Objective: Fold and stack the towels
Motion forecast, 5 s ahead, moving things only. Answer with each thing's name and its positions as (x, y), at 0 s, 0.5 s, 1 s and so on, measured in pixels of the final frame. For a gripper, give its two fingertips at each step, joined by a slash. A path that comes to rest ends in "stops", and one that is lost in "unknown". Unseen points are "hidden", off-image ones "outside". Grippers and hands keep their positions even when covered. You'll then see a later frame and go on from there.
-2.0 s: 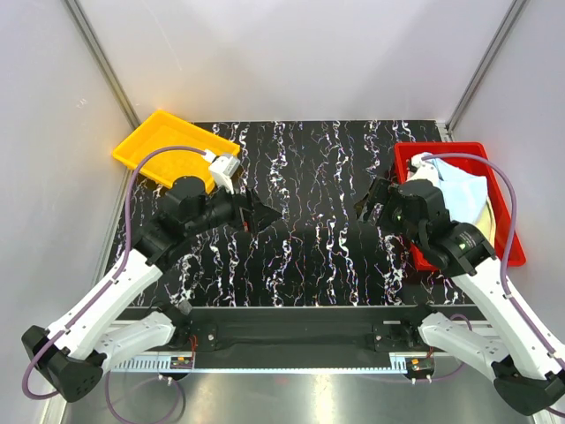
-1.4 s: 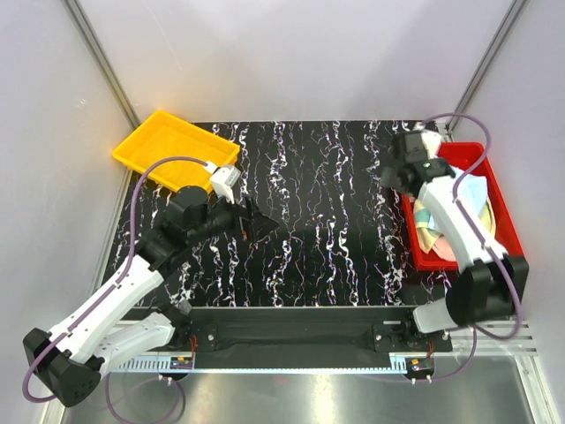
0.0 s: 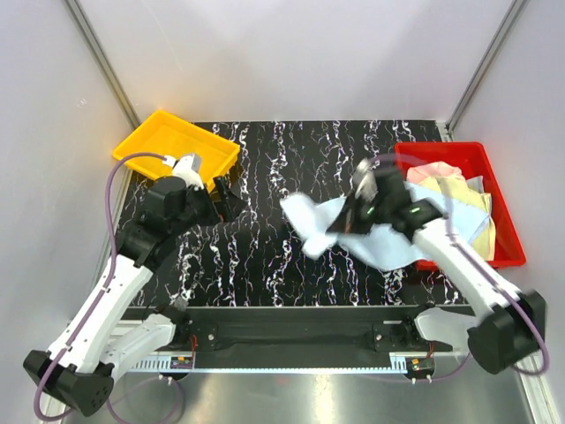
light blue towel: (387, 226) (382, 231) (380, 233) (380, 233) (377, 233) (352, 230) (340, 239) (328, 247) (328, 247) (328, 247) (327, 241)
robot's left gripper: (219, 207)/(245, 204) (249, 241)/(274, 239) (279, 262)/(303, 265) (288, 268)/(310, 273) (298, 255)/(298, 255) (253, 220)/(254, 220) (226, 232)/(243, 229) (239, 256)/(255, 253) (245, 261)/(261, 258) (252, 256)/(263, 254) (255, 247)/(255, 247)
robot's right gripper: (328, 231)/(328, 231) (370, 178)/(384, 185) (456, 214)/(467, 227) (473, 225)/(483, 240) (468, 212)/(468, 212) (376, 140)/(376, 140) (266, 236)/(273, 237) (321, 195)/(330, 196) (324, 206)/(333, 207) (322, 210)/(328, 211) (328, 202)/(328, 202)

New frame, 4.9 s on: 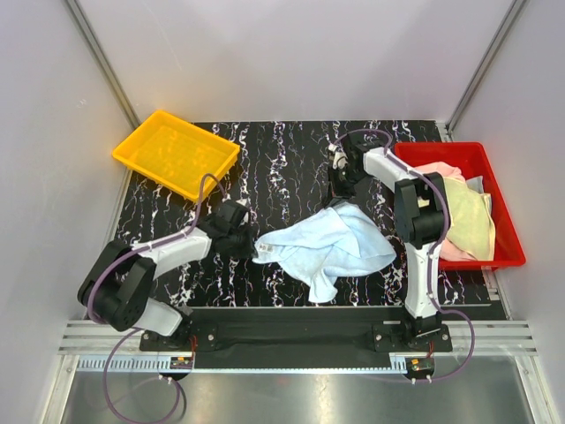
light blue towel: (328, 247) (319, 209) (305, 210) (305, 222) (308, 200) (310, 176) (314, 179) (320, 204) (311, 198) (304, 191) (304, 184)
robot's left gripper: (256, 254)/(256, 254) (238, 139)/(238, 139) (219, 176)/(219, 176) (213, 166)/(213, 166) (250, 109)/(250, 109) (253, 104)/(253, 104) (229, 113)/(229, 113) (217, 118)/(217, 118) (248, 47)/(248, 47) (254, 87)/(254, 87) (254, 117)/(254, 117)
robot's right gripper: (326, 207)/(326, 207) (351, 95)/(351, 95) (393, 166)/(393, 166) (421, 145)/(421, 145) (366, 86)/(366, 86) (358, 79)/(358, 79) (400, 108)/(400, 108) (435, 139)/(435, 139) (404, 31)/(404, 31) (357, 80)/(357, 80) (352, 114)/(352, 114)

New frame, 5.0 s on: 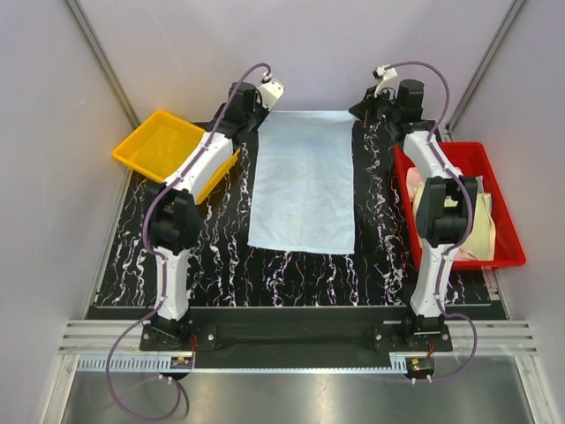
light blue towel: (304, 183) (302, 197) (302, 206) stops
robot's left gripper: (254, 114)/(254, 114) (250, 148)/(250, 148) (250, 200)/(250, 200) (244, 223)/(255, 232) (231, 229)/(245, 228) (242, 243)/(252, 241) (245, 242)/(250, 241) (248, 241)/(248, 241) (247, 238)/(247, 238) (248, 238)/(248, 238) (249, 233)/(249, 233)
robot's right gripper: (352, 109)/(352, 109) (353, 140)/(353, 140) (349, 193)/(349, 193) (355, 232)/(362, 234) (346, 237)/(352, 239) (348, 237)/(354, 238) (346, 240)/(348, 240) (347, 235)/(347, 235) (348, 233)/(348, 233) (347, 234)/(349, 234) (349, 225)/(349, 225)

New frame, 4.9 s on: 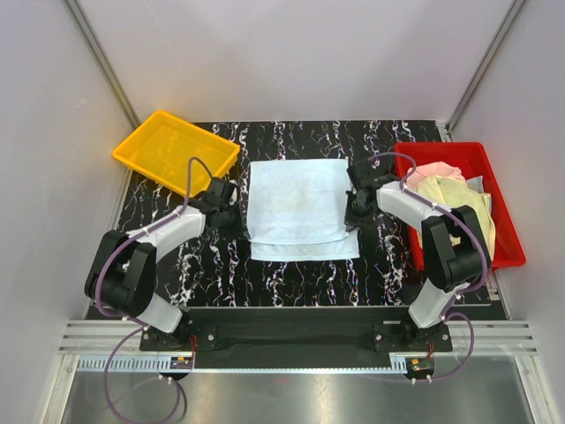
light blue towel: (301, 209) (305, 213) (305, 221) (306, 226) (306, 229) (306, 231) (306, 231) (306, 231) (306, 229) stops
robot's left gripper: (249, 236)/(249, 236) (255, 232)/(255, 232) (257, 253)/(257, 253) (254, 257)/(254, 257) (251, 273)/(251, 273) (245, 225)/(259, 223) (242, 184)/(253, 184) (253, 180)/(263, 183) (254, 185)/(260, 188) (258, 182)/(258, 182) (253, 179)/(261, 182)
robot's right gripper: (349, 230)/(349, 230) (357, 227)/(357, 227) (359, 243)/(359, 243) (362, 254)/(362, 254) (362, 262)/(362, 262) (357, 233)/(366, 235) (353, 180)/(365, 181) (349, 182)/(355, 181) (349, 185)/(352, 185) (350, 184)/(350, 184) (350, 181)/(350, 181)

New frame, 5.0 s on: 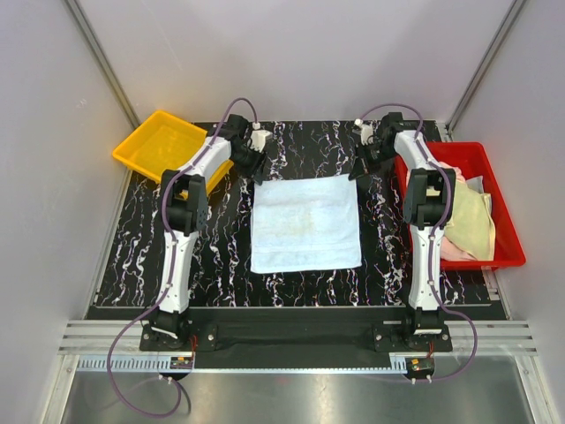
light blue towel: (305, 224) (306, 223) (308, 181) (311, 165) (315, 202) (310, 215) stops
robot's left gripper: (253, 180)/(261, 183) (259, 183)/(259, 183) (253, 134)/(253, 134) (242, 122)/(242, 122) (242, 145)/(242, 145) (262, 162)/(265, 163) (244, 159)/(256, 162) (248, 237)/(259, 236) (255, 237)/(265, 236) (261, 240)/(262, 240) (256, 241)/(262, 240)
robot's right gripper: (350, 179)/(350, 179) (350, 178)/(350, 178) (363, 137)/(363, 137) (381, 116)/(381, 116) (389, 148)/(389, 148) (355, 166)/(356, 166) (362, 165)/(370, 166) (365, 238)/(372, 241) (357, 240)/(364, 243) stops

